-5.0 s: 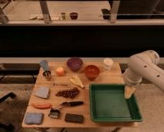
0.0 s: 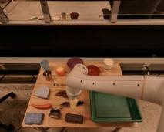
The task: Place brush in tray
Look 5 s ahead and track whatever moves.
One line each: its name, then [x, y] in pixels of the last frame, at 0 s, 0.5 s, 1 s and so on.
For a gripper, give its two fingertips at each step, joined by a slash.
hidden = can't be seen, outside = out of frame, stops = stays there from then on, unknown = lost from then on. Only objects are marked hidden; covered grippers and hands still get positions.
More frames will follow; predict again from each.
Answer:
robot's right gripper: [72, 108]/[67, 90] [71, 110]/[66, 92] [71, 110]/[67, 93] [72, 110]/[68, 93] [71, 110]/[67, 92] [68, 107]/[65, 96] [70, 107]/[66, 97] [70, 108]/[67, 96] [71, 108]/[68, 97] [73, 109]/[70, 97] [74, 108]/[71, 100]

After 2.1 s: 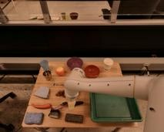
black-handled brush: [66, 108] [66, 108] [66, 108] [66, 108] [66, 108] [66, 108] [66, 108] [65, 109] [66, 108] [67, 106] [69, 104]
robot's right gripper: [70, 109]/[66, 92] [68, 106]/[65, 97] [70, 108]/[67, 96] [71, 108]/[68, 97] [71, 108]/[68, 97] [73, 109]/[70, 98] [74, 108]/[71, 100] [73, 105]/[72, 104] [73, 103]/[72, 102] [71, 101]/[70, 97] [73, 99]/[73, 97]

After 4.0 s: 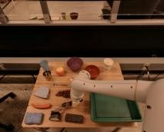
black-handled brush: [66, 108] [67, 106] [69, 104] [71, 102] [73, 100] [77, 98] [77, 94] [84, 88] [103, 84] [112, 86] [109, 90]
robot's right gripper: [73, 103]/[72, 102] [71, 101]/[70, 97] [73, 99]/[73, 97] [75, 97]/[74, 95] [77, 96]/[77, 94] [81, 96]/[81, 94] [80, 91]/[80, 90] [89, 85]/[89, 83] [110, 80]/[110, 79] [120, 82]/[120, 81] [118, 86]/[118, 85]

